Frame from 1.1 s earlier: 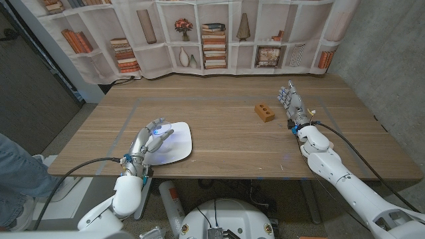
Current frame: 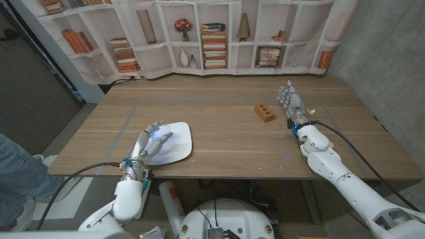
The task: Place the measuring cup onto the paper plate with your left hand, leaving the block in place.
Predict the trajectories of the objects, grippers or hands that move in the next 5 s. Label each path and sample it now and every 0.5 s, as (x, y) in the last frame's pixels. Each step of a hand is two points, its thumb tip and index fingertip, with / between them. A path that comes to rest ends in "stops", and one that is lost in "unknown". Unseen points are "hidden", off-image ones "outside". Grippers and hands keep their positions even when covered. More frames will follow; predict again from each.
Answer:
left robot hand: (173, 133)/(163, 121) (173, 133)/(162, 121) (173, 133)/(161, 119) (172, 130)/(161, 119) (171, 128)/(159, 118) (171, 127)/(158, 116) (170, 125)/(156, 116) (168, 124)/(155, 116) (167, 125)/(152, 117) stops

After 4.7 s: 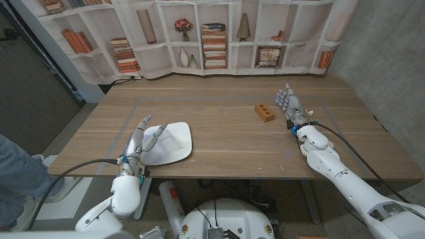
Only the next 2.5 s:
left robot hand: (167, 124)/(151, 116) (167, 121)/(153, 113) (167, 118)/(153, 110) (166, 115)/(154, 107) (167, 112)/(155, 103) (167, 109)/(155, 100)

